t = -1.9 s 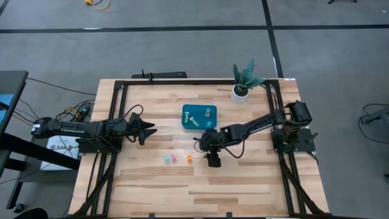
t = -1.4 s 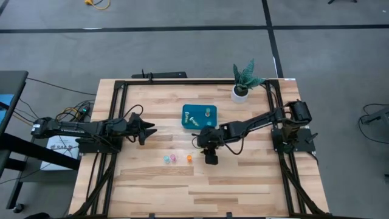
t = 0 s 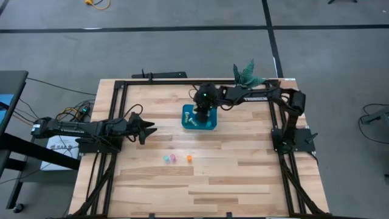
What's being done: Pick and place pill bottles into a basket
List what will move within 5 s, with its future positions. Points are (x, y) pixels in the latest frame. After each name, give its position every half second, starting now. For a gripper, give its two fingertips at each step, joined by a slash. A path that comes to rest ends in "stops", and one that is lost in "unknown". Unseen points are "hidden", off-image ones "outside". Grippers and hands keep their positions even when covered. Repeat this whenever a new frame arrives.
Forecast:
robot's right gripper: (194, 110)/(195, 106) (194, 109)/(195, 106) (193, 112)/(194, 109) (195, 112)/(197, 108) (194, 112)/(197, 105) (210, 114)/(209, 107) (242, 120)/(241, 114) (270, 113)/(268, 109) (259, 122)/(257, 117) (256, 125)/(254, 120) (245, 132)/(244, 127)

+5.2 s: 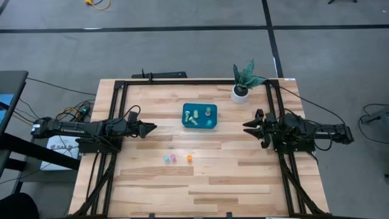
light blue pill bottle: (167, 159) (167, 159) (167, 159) (167, 159) (167, 159) (167, 159) (167, 159) (167, 160) (170, 153) (174, 128) (184, 119)
robot's left gripper: (155, 124)/(157, 126) (157, 127)/(158, 128) (155, 144)/(153, 150) (158, 149)/(156, 157) (165, 152)/(163, 160) (167, 153)/(164, 161) (168, 153)/(166, 161) (168, 156)/(167, 161) (170, 152)/(169, 156) (172, 121)/(172, 124) (187, 113)/(188, 116)

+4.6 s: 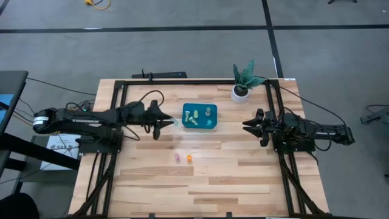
light blue pill bottle: (174, 122) (186, 119) (193, 116) (198, 115) (202, 117) stops
pink pill bottle: (177, 158) (177, 158) (177, 158) (177, 158) (177, 158) (177, 158) (177, 158) (177, 158) (178, 157) (189, 137) (193, 125)
robot's left gripper: (174, 118)/(174, 121) (191, 112)/(191, 115) (194, 111)/(195, 115) (194, 112)/(195, 116) (185, 129)/(184, 133) (174, 153)/(171, 159) (175, 152)/(173, 158) (179, 153)/(177, 160) (181, 153)/(180, 157) (189, 137)/(189, 141) (194, 96)/(195, 99)

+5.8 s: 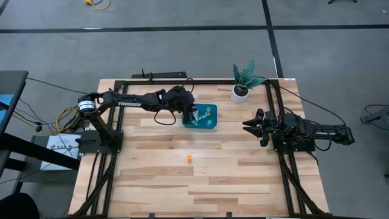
pink pill bottle: (194, 111) (194, 110) (194, 109) (194, 110) (193, 112) (193, 116) (193, 118) stops
robot's left gripper: (196, 106)/(197, 109) (196, 105)/(197, 108) (197, 105)/(198, 108) (196, 104)/(198, 108) (200, 93)/(202, 99) (199, 90)/(200, 97) (199, 109)/(201, 116) (193, 134)/(195, 141) (194, 158)/(194, 165) (191, 153)/(192, 163) (191, 153)/(193, 162)

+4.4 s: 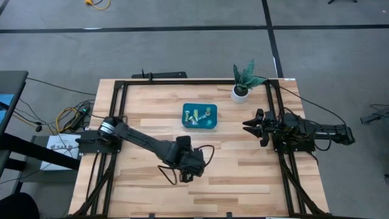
robot's left gripper: (190, 153)/(191, 163) (192, 152)/(194, 162) (190, 153)/(191, 163) (188, 155)/(189, 164) (189, 157)/(190, 162) (196, 144)/(197, 148) (201, 106)/(203, 109) (195, 98)/(196, 101) (196, 101)/(197, 104) (198, 106)/(199, 108) (195, 105)/(197, 108)

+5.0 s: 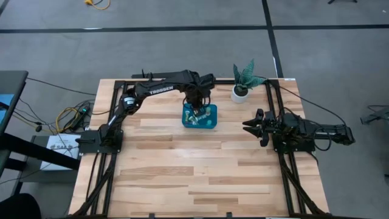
robot's left gripper: (195, 105)/(197, 108) (195, 105)/(196, 107) (196, 104)/(197, 107) (196, 104)/(197, 106) (196, 107)/(197, 110) (195, 107)/(196, 111) (195, 106)/(197, 111) (196, 104)/(199, 111) (188, 93)/(192, 101) (177, 109)/(181, 118) (165, 134)/(167, 144)

